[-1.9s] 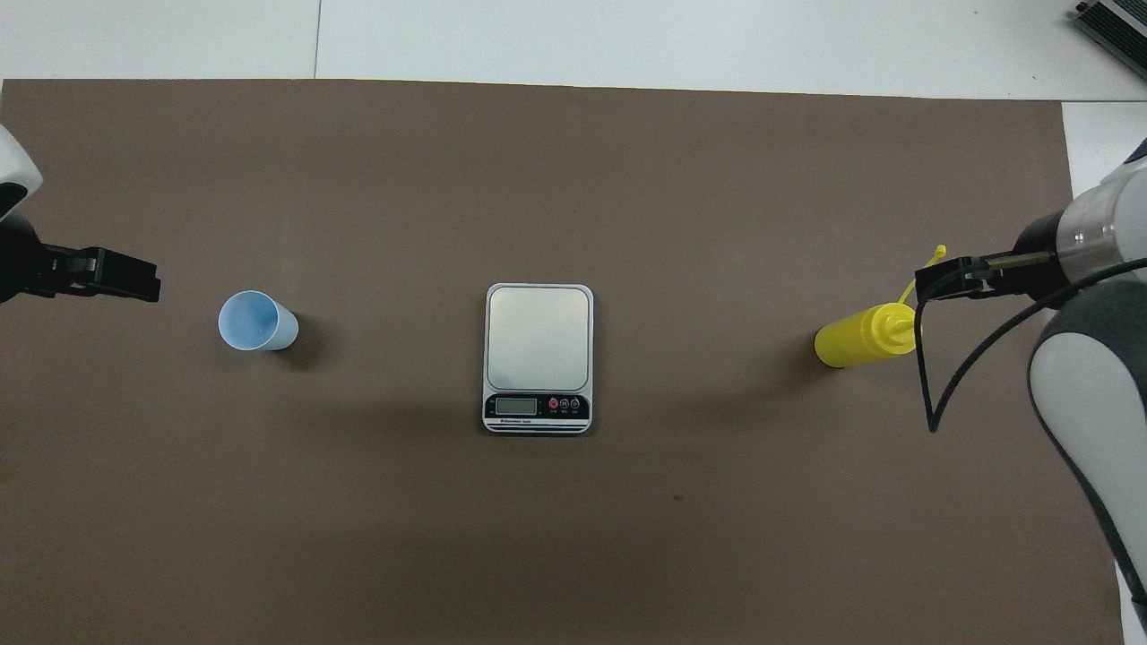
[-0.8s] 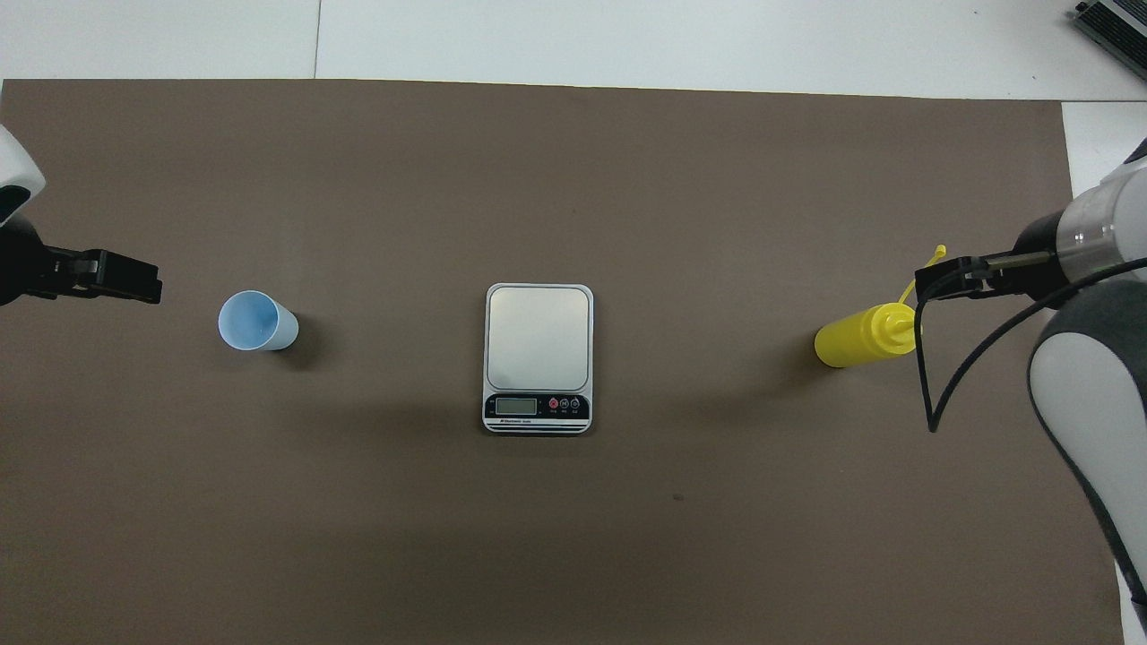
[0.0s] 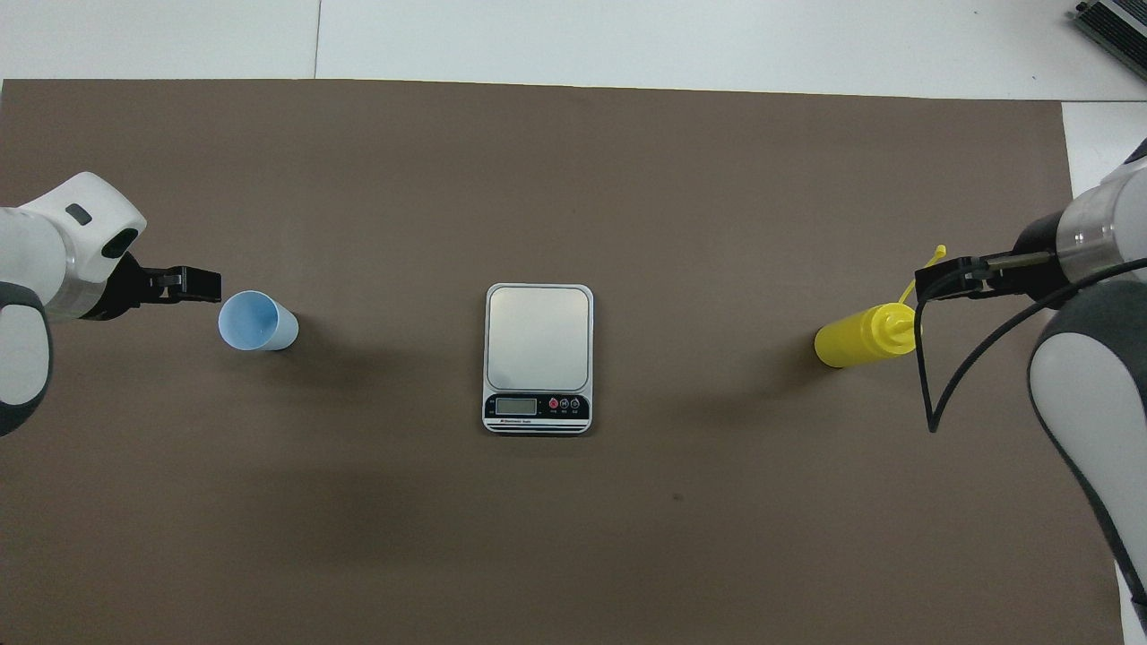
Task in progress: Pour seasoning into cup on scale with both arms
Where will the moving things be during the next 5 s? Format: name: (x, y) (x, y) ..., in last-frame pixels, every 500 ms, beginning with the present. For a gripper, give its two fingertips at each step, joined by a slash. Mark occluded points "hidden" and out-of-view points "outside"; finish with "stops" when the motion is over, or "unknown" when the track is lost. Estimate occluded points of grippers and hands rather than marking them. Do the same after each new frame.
light blue cup: (258, 322) (258, 322) (258, 322) (259, 321) (248, 299) (251, 261) (360, 264) (466, 287) (527, 298) (533, 300) (537, 304)
robot's left gripper: (210, 289)/(132, 295) (235, 312)/(169, 328) (248, 318)/(185, 336) (253, 324)/(230, 331) (237, 312)/(235, 313) (225, 266)/(223, 267) (347, 272)/(344, 272) (445, 290)/(442, 290) (504, 300)/(502, 301) (506, 302)/(504, 302) (513, 305)/(510, 305)

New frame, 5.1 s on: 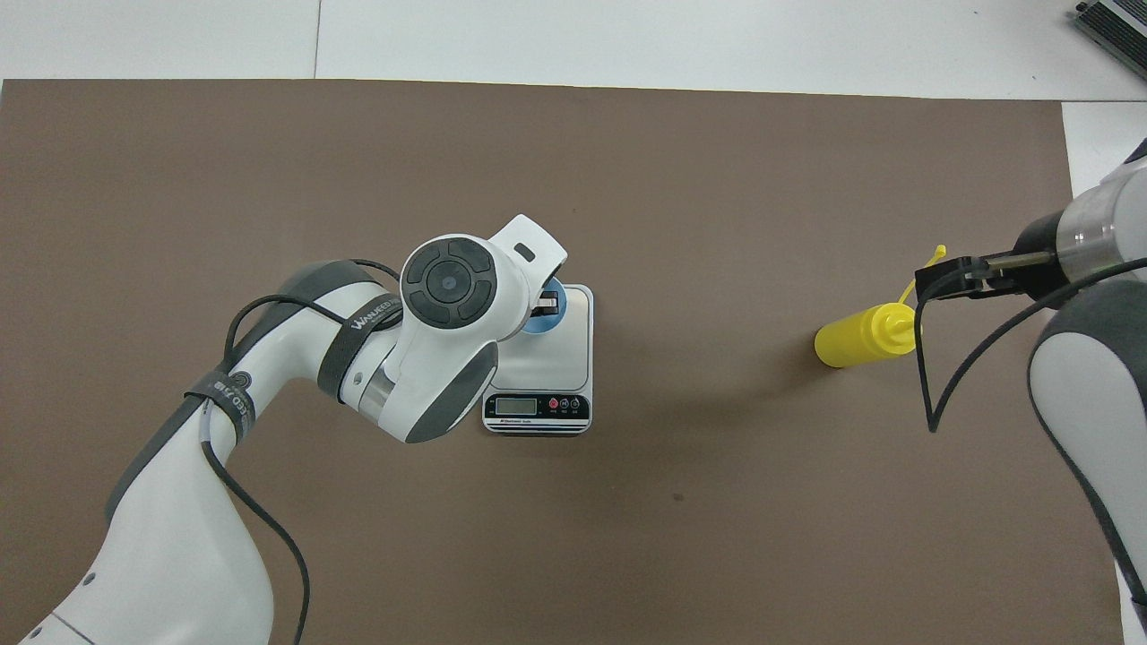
robot's left gripper: (513, 306)/(510, 306) (521, 311)/(507, 312) (527, 290)/(461, 296) (414, 260)/(335, 265) (266, 250)/(180, 248) (152, 264)/(54, 252) (156, 276)/(59, 263) (151, 275)/(54, 268) (150, 290)/(53, 285) stops
robot's right gripper: (1014, 282)/(924, 290) (1014, 282)/(924, 290) (1014, 282)/(924, 290) (1025, 283)/(935, 289) (1028, 285)/(938, 291) (1038, 293)/(949, 269) (1029, 314)/(978, 249) (992, 334)/(969, 261) (941, 352)/(925, 284) (894, 366)/(885, 302) (867, 364)/(862, 301)

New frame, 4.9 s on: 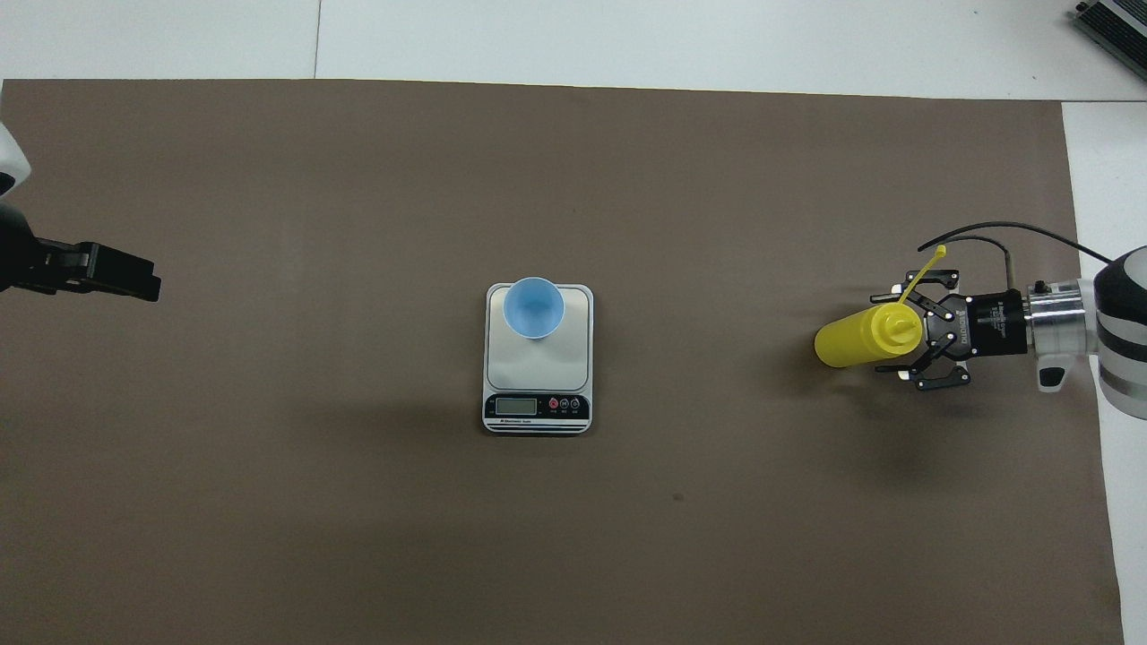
yellow squeeze bottle: (867, 335) (867, 335) (871, 328) (859, 276) (806, 240) (743, 232) (703, 228) (663, 222) (639, 217) (618, 212) (606, 205)
robot's right gripper: (874, 365)/(868, 301) (849, 370)/(843, 309) (846, 355)/(843, 313) (842, 296)/(848, 255) (785, 260)/(797, 219) (740, 258)/(747, 215) (731, 250)/(727, 206) (683, 228)/(669, 187) (657, 223)/(634, 189) (641, 213)/(611, 183) (628, 199)/(591, 175)

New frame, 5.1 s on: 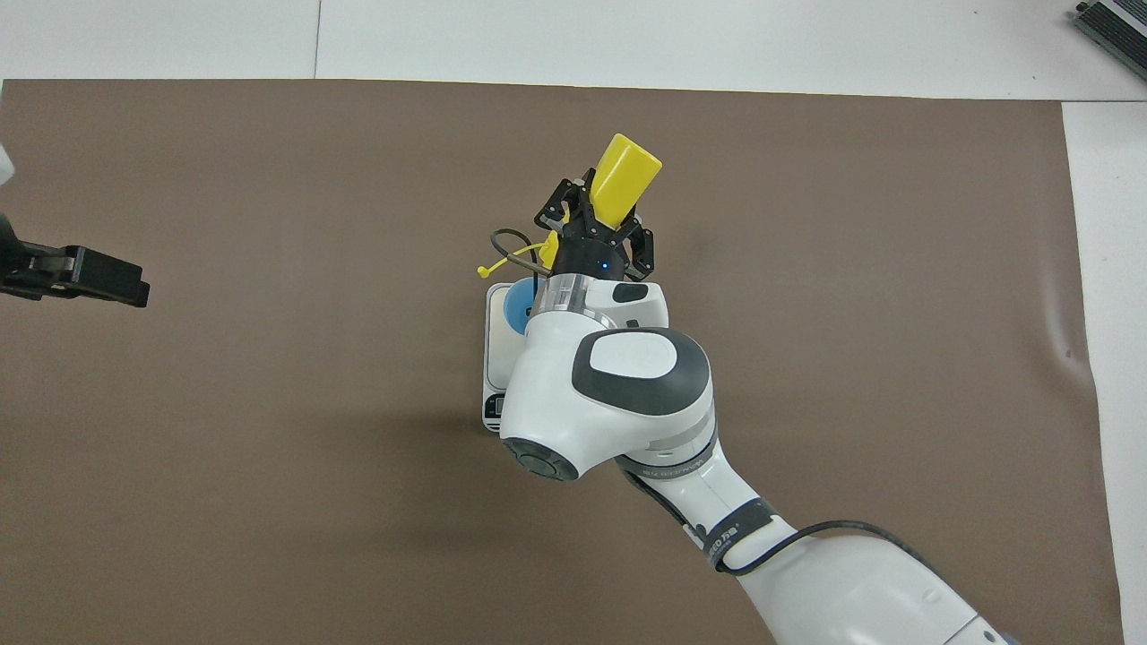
yellow squeeze bottle: (604, 202) (588, 209) (585, 202) (577, 212) (581, 220) (647, 218) (738, 245) (807, 309) (832, 335) stops
robot's right gripper: (627, 196)/(590, 173) (612, 196)/(572, 175) (605, 193)/(565, 172) (607, 204)/(575, 171) (603, 231)/(593, 184) (660, 242)/(670, 196) (744, 278)/(751, 236) (804, 339)/(805, 299) (813, 365)/(810, 302) (852, 363)/(845, 300) (919, 338)/(913, 272)

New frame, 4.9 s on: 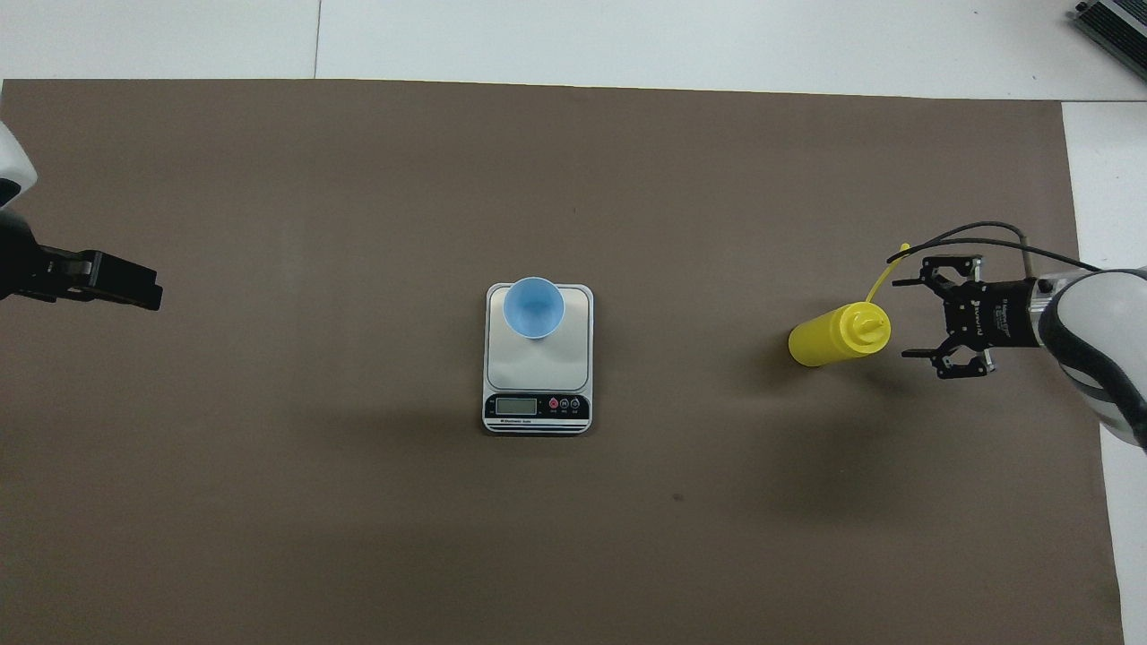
robot's right gripper: (907, 347)/(898, 283) (954, 321)/(942, 255) (980, 311)/(952, 247) (965, 302)/(904, 257) (894, 332)/(816, 321) (936, 311)/(847, 313) (1002, 261)/(908, 272) (1022, 261)/(928, 268) (1040, 260)/(946, 265) (1074, 269)/(977, 268) (1062, 305)/(967, 297)

